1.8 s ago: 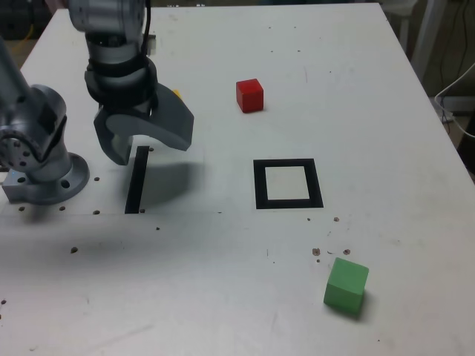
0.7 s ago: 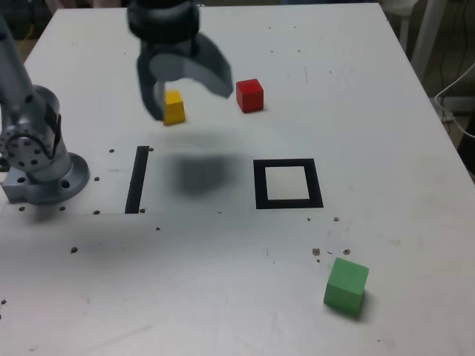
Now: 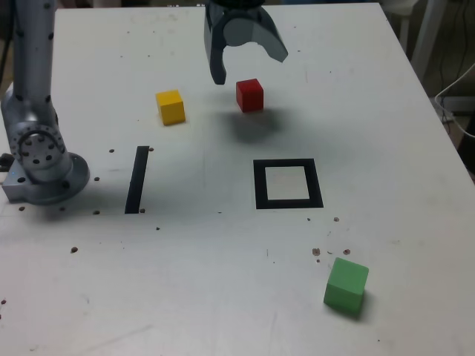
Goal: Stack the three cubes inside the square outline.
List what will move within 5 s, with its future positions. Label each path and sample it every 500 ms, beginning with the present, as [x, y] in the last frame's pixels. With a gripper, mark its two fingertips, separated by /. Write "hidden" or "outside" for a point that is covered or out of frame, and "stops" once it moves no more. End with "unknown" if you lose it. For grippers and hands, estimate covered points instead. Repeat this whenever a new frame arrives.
red cube: [250, 96] [250, 96] [249, 96] [248, 96] [247, 95] [249, 95] [261, 104] [276, 126] [286, 151] [289, 164] [287, 173]
gripper: [278, 77]/[222, 76] [269, 87]/[217, 84] [272, 99]/[226, 97] [263, 105]/[228, 102] [260, 107]/[230, 104] [259, 105]/[239, 104] [270, 104]/[248, 102] [293, 138]/[268, 134] [300, 162]/[274, 158] [303, 177]/[278, 173] [314, 183]/[271, 176]

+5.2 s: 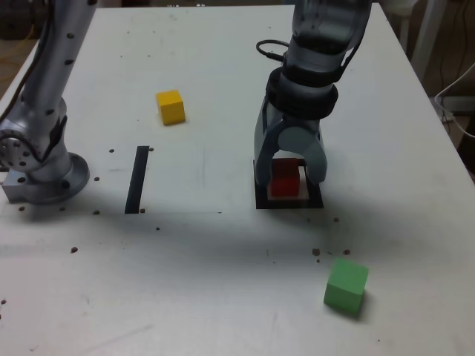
yellow cube: [171, 108] [171, 108] [171, 108] [171, 108] [171, 108] [171, 108] [171, 108] [171, 108] [172, 107] [173, 107] [190, 109]
gripper: [322, 185]/[268, 176] [329, 177]/[266, 167] [315, 147]/[252, 141] [257, 70]/[199, 71] [209, 73]/[154, 73] [203, 99]/[151, 100] [196, 100]/[149, 101] [198, 108]/[155, 109] [187, 113]/[159, 114] [176, 115]/[161, 115] [180, 113]/[167, 113]

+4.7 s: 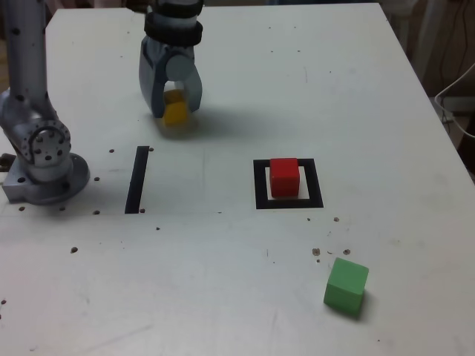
yellow cube: [174, 107] [200, 110] [227, 113] [259, 134] [278, 148] [283, 150] [284, 151] [285, 153] stops
gripper: [174, 114]/[162, 114] [187, 109]/[174, 109] [230, 121]/[216, 119] [263, 144]/[249, 143] [282, 160]/[267, 159] [284, 157]/[269, 155] [290, 160]/[270, 157] [321, 170]/[265, 161] [338, 162]/[272, 152] [313, 154]/[244, 143] [325, 171]/[245, 157]

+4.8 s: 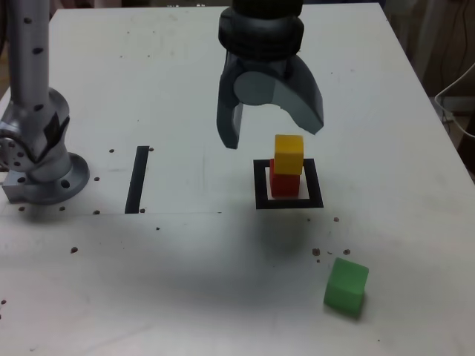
green cube: [346, 286] [346, 286] [346, 286] [346, 286] [346, 286] [347, 286] [350, 286] [344, 281] [337, 265] [324, 168] [321, 113]
gripper: [313, 149]/[239, 138] [342, 241]/[255, 216] [353, 305]/[271, 270] [382, 306]/[303, 275] [390, 315]/[314, 285] [361, 297]/[325, 283] [344, 283]/[338, 281] [333, 280]/[333, 280] [328, 254]/[328, 254] [315, 166]/[315, 166] [311, 112]/[311, 112]

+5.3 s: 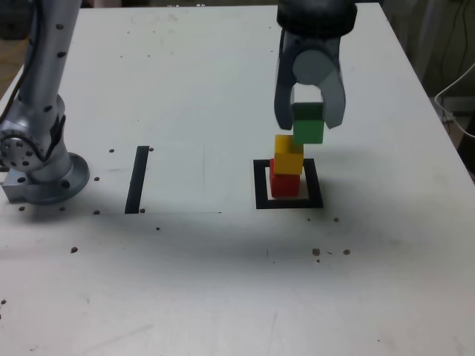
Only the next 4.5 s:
green cube: [308, 123] [301, 125] [289, 123] [287, 127] [283, 131] stops
gripper: [298, 122]/[298, 122] [291, 124]/[291, 124] [279, 121]/[279, 121] [276, 127]/[276, 127] [331, 136]/[265, 128] [339, 133]/[269, 126] [312, 113]/[239, 107] [216, 134]/[147, 119] [196, 176]/[132, 162] [191, 182]/[128, 167]

